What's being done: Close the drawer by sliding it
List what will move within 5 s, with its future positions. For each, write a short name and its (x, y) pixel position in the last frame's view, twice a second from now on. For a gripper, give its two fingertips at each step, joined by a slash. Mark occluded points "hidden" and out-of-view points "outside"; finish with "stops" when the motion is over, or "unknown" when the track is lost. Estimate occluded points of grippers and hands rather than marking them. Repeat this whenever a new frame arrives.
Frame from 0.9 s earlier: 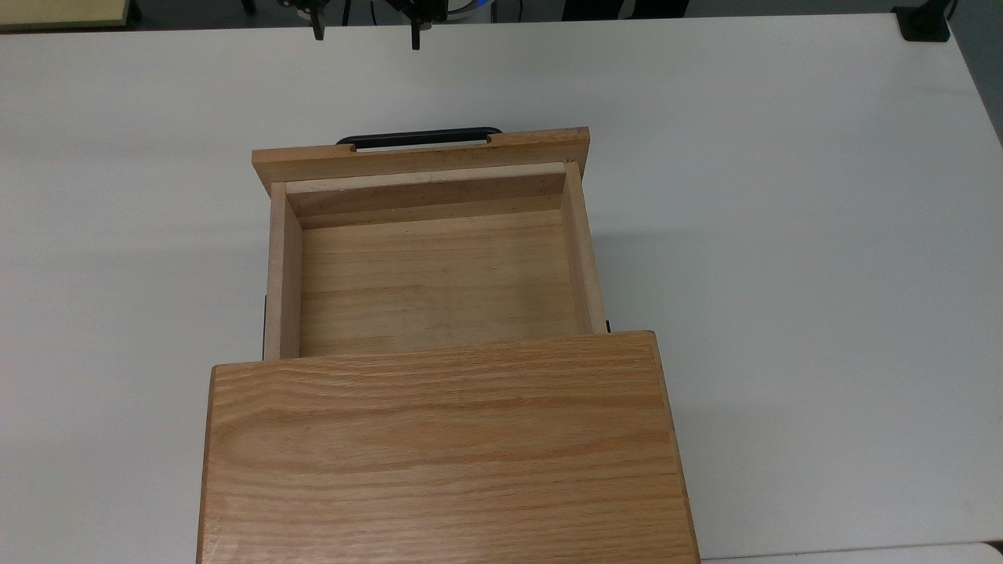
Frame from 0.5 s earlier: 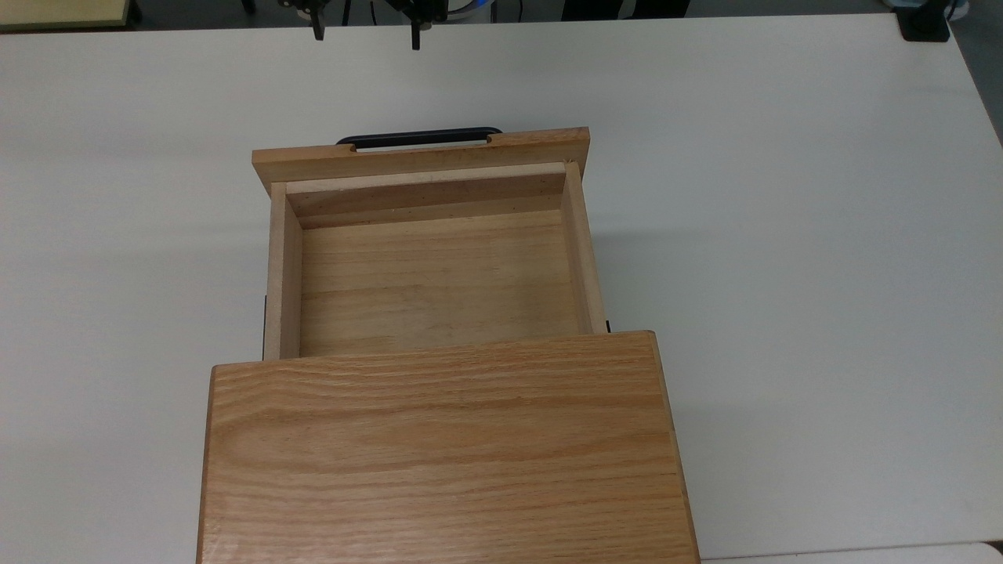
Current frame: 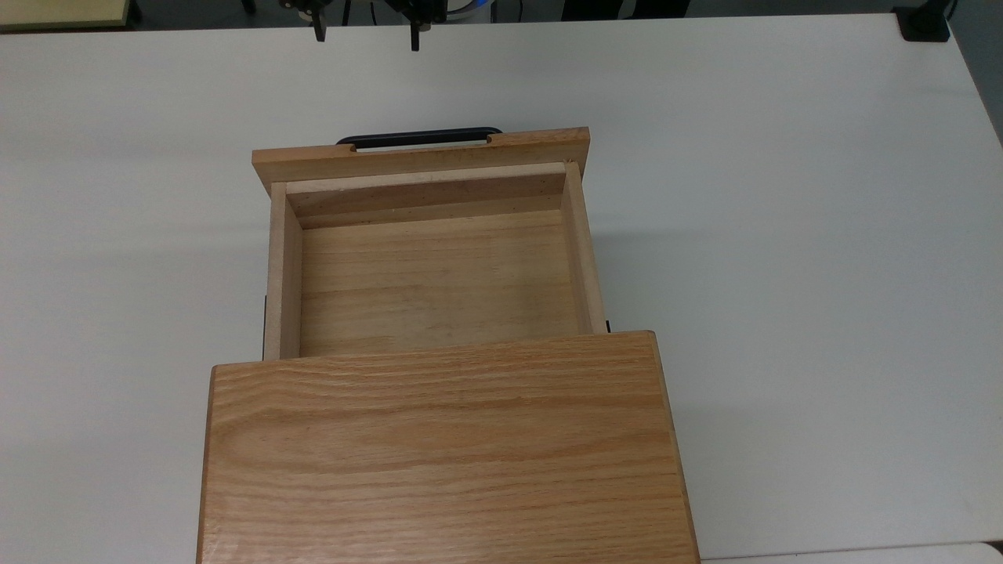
wooden drawer with black handle: (434, 269) (434, 269) (434, 269) (434, 269) (436, 289) (440, 346) (446, 439) (448, 486) stops
gripper: (329, 42)/(413, 50) (377, 70)/(398, 71) (416, 122)/(416, 122) (427, 157)/(428, 157) (429, 186)/(430, 186) (431, 233)/(431, 233) (434, 325)/(435, 325) (433, 362)/(434, 362) (433, 359)/(433, 359) (426, 226)/(427, 226) (388, 78)/(389, 78)

